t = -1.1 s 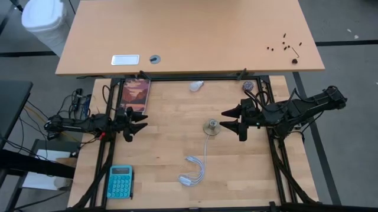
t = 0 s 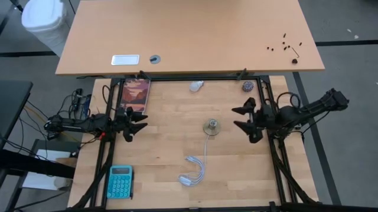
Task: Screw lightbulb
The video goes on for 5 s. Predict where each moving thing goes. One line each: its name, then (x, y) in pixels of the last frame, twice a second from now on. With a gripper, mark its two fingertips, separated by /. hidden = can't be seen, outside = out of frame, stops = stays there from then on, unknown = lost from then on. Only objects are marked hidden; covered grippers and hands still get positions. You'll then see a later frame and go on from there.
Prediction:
robot's right gripper: (233, 122)/(231, 109) (240, 124)/(239, 111) (244, 126)/(241, 114) (248, 124)/(245, 112) (253, 120)/(250, 108) (240, 130)/(238, 118) stops

